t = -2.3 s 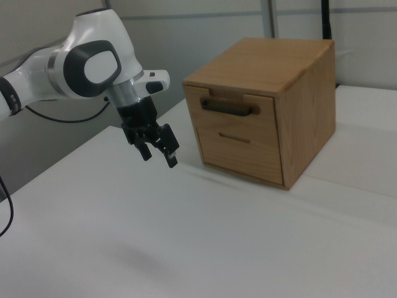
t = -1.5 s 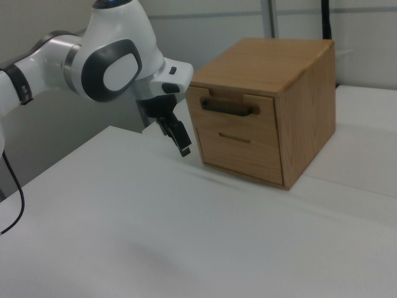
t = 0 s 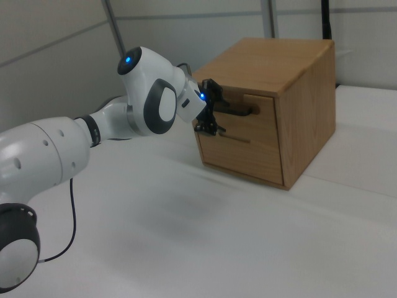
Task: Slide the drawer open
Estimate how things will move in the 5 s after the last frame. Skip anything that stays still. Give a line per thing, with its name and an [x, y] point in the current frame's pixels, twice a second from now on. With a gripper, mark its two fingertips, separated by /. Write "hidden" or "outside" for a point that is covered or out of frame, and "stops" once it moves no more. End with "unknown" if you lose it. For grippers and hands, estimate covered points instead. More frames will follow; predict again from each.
wooden drawer with black handle: [251, 101] [249, 102] [248, 102] [240, 109] [233, 116] [225, 122] [217, 129] [211, 134] [209, 136] [208, 138] [207, 138]
gripper: [226, 131]/[230, 106] [230, 128]/[232, 110] [227, 119]/[228, 117] [224, 121]/[224, 119] [213, 129]/[213, 127] [198, 141]/[199, 139] [189, 150]/[189, 147] [177, 159]/[178, 157] [171, 164]/[171, 162] [164, 173]/[169, 154] [160, 164]/[162, 135]

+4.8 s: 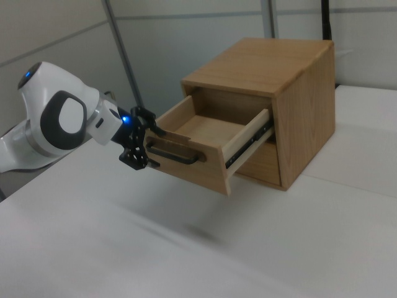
gripper: [161, 165]/[166, 135] [153, 164]/[148, 140] [143, 176]/[120, 169] [143, 183]/[117, 178] [150, 184]/[123, 178] [153, 181]/[127, 175] [154, 180]/[127, 174] [149, 176]/[123, 170] stops

